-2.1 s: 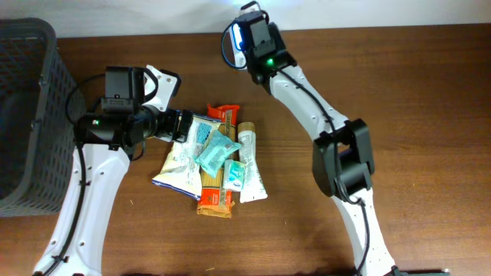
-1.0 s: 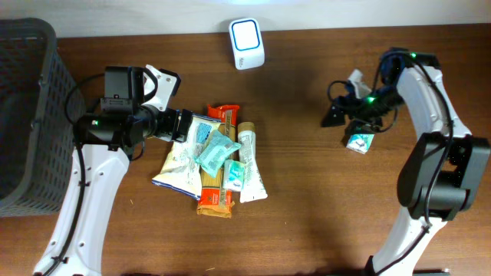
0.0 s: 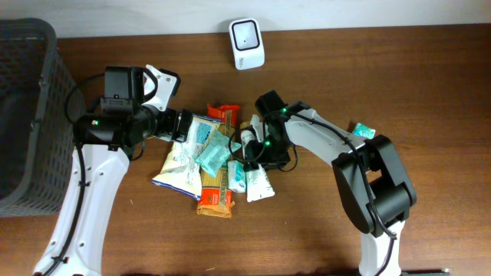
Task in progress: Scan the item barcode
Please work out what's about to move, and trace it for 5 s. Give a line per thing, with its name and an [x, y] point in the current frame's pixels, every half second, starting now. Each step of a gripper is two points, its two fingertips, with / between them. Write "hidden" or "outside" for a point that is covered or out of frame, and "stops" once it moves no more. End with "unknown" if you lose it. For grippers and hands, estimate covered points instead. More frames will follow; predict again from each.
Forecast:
small teal tissue pack: [361, 139] hidden hidden hidden hidden [361, 139] [370, 141] [373, 142] [373, 142] [373, 142] hidden
white tube with tan cap: [255, 163] [263, 125] [275, 73] [280, 45] [273, 51] [311, 83] [348, 128] [351, 136] stops
small teal tissue pack: [237, 176] [237, 176] [237, 176] [237, 176] [237, 176] [237, 176] [237, 176] [237, 176] [244, 176] [252, 170] [252, 169]
robot's right gripper: [245, 170]/[260, 169] [259, 167]/[260, 167] [285, 131]/[285, 131] [271, 32]/[271, 32] [271, 52]/[272, 51] [320, 96]/[320, 96] [339, 142]/[355, 146] [249, 157]/[265, 154] [245, 176]/[245, 176] [265, 162]/[274, 162] [261, 174]/[272, 173]

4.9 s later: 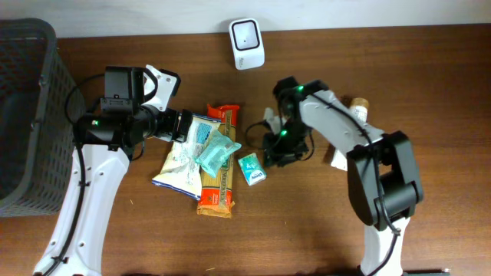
small teal tissue pack: [252, 169] [252, 169] [258, 161] [261, 139] [262, 126] hidden hidden [338, 143] [317, 143] hidden [312, 143]
mint green wipes pouch: [217, 153] [217, 153] [217, 153] [217, 153] [217, 153] [217, 153] [217, 153] [217, 153] [217, 153] [213, 158] [253, 148]
robot's right gripper: [265, 167]/[276, 165] [259, 175]/[260, 175] [271, 136]/[271, 136] [270, 120]/[270, 120] [278, 71]/[278, 71] [259, 35]/[259, 35] [272, 46]/[272, 46] [340, 152]/[365, 156] [232, 135]/[252, 133] [215, 152]/[219, 151] [264, 138]/[269, 131]

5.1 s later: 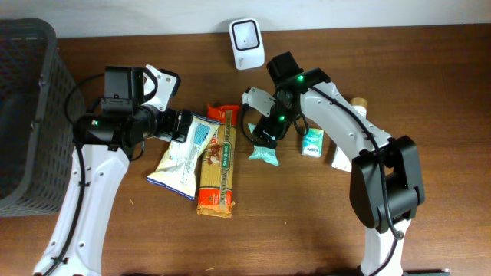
mint green wipes pouch: [263, 146] [263, 141] [267, 140] [270, 142] [268, 143] [266, 144] hidden hidden hidden [328, 133] [327, 129]
robot's right gripper: [256, 143]/[269, 117] [254, 164]/[260, 164] [263, 142]/[269, 141] [265, 155]/[272, 154] [269, 126]/[290, 110] [272, 138]/[273, 138] [257, 15]/[258, 14] [256, 7]/[256, 6] [266, 17]/[266, 17] [333, 123]/[336, 122] [282, 112]/[299, 112]

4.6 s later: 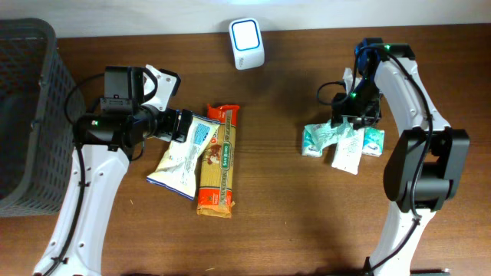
orange spaghetti packet: [219, 161] [219, 161] [247, 160] [295, 160] [275, 163] [268, 165] [268, 128] [270, 31] [245, 14] [243, 18] [291, 87]
robot's right gripper: [331, 126]/[350, 127] [262, 118]/[280, 118] [224, 153]/[224, 153] [292, 143]/[292, 143] [227, 179]/[246, 168] [272, 147]/[288, 145] [270, 158]/[271, 158] [250, 2]/[251, 2] [241, 14]/[241, 14] [232, 29]/[232, 29] [298, 108]/[299, 108]

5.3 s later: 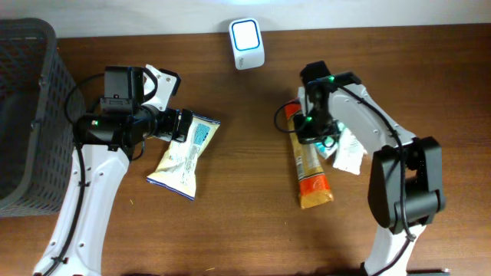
small teal tissue pack: [373, 142] hidden hidden [426, 156] stops
white tube with tan cap: [353, 137] [404, 147] stops
small teal tissue pack: [325, 145] [377, 149] [377, 149] hidden [377, 149] hidden [377, 149] [377, 149] [377, 149] hidden [377, 149]
mint green wipes pouch: [331, 125] [387, 123] [387, 123] [387, 123] [387, 123] [387, 123] [387, 123] [387, 123] [387, 123] hidden [387, 123]
orange spaghetti packet: [307, 155] [355, 153] stops
pale yellow snack bag: [184, 156] [184, 156] [182, 157] [181, 156] [180, 157] [241, 129] [284, 113] [285, 121] [288, 126] stops
robot's right gripper: [307, 141]/[307, 141] [309, 107]/[329, 108] [199, 107]/[214, 99] [241, 138]/[251, 138] [189, 157]/[201, 153] [260, 116]/[260, 116] [327, 96]/[327, 96] [252, 144]/[268, 133] [277, 123]/[292, 120] [266, 128]/[285, 120] [301, 111]/[321, 120]

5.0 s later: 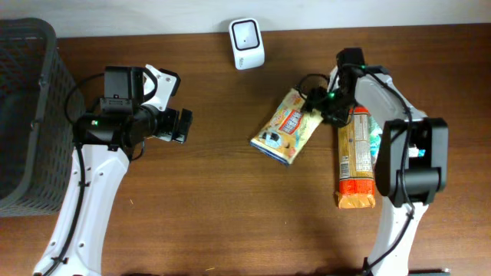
pale yellow snack bag: [288, 126] [306, 117] [279, 141] [274, 156] [270, 146] [279, 92] [289, 42] [284, 44] [280, 69] [277, 76] [271, 77]
robot's right gripper: [301, 111]/[321, 120] [321, 97]/[321, 97] [254, 139]/[268, 125] [276, 125]/[303, 114] [266, 160]/[275, 155] [282, 97]/[282, 97] [296, 66]/[296, 65] [272, 8]/[272, 8] [273, 33]/[275, 31] [295, 79]/[311, 87] [256, 95]/[259, 97]

